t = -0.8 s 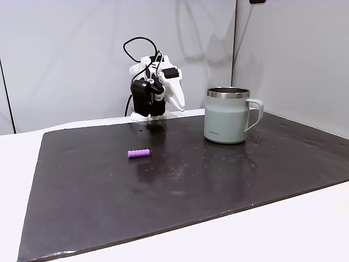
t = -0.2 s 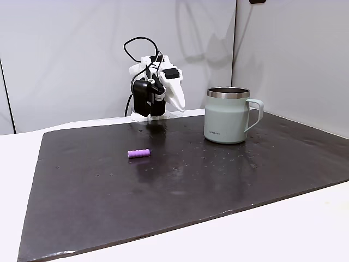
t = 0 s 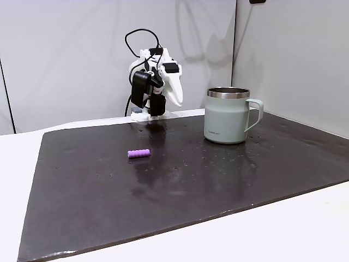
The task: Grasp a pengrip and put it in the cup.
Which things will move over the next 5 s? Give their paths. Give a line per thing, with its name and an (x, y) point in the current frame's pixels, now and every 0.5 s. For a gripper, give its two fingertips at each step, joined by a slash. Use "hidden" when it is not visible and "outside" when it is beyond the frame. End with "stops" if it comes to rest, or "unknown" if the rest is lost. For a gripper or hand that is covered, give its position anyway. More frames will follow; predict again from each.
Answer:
purple pen grip: (139, 153) (139, 153) (139, 153) (139, 153) (139, 153) (138, 152) (137, 134) (137, 69) hidden hidden hidden
white robot gripper: (181, 102)/(180, 106) (152, 77)/(152, 77) (130, 81)/(130, 82) (138, 114)/(138, 111) (140, 141)/(140, 135) (138, 158)/(138, 150) (136, 137)/(137, 134) (136, 71)/(137, 71) (166, 54)/(161, 59) (205, 51)/(191, 60) (243, 47)/(221, 62)

